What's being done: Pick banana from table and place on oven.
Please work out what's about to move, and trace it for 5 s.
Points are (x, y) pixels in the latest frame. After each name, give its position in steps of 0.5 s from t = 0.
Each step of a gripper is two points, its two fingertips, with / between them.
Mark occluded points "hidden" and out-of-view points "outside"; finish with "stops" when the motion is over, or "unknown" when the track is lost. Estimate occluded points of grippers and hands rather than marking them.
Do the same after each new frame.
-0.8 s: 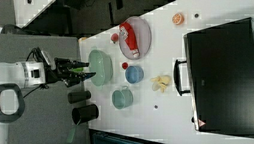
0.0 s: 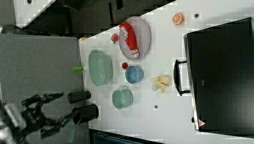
peeled toy banana: (161, 83) (161, 83) (161, 83) (161, 83) (161, 83) (156, 82) (141, 79) (118, 76) (136, 80) (175, 88) (211, 95)
black robot gripper: (63, 94)/(72, 116) (93, 87)/(102, 106) (122, 80)/(132, 97) (152, 73)/(161, 88) (156, 78)/(162, 87) (153, 80)/(157, 86) (137, 76)/(142, 83) (112, 74)/(118, 81) (131, 78)/(137, 85) (170, 87)/(175, 93) (204, 94)/(209, 99)

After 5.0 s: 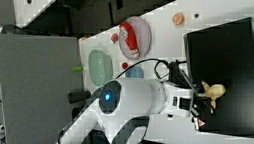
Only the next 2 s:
peeled toy banana: (211, 95) (208, 94) (206, 93) stops
black robot gripper: (206, 95)/(211, 100) (180, 85)/(189, 95) (153, 76)/(166, 90) (113, 79)/(126, 94) (62, 90)/(74, 105)

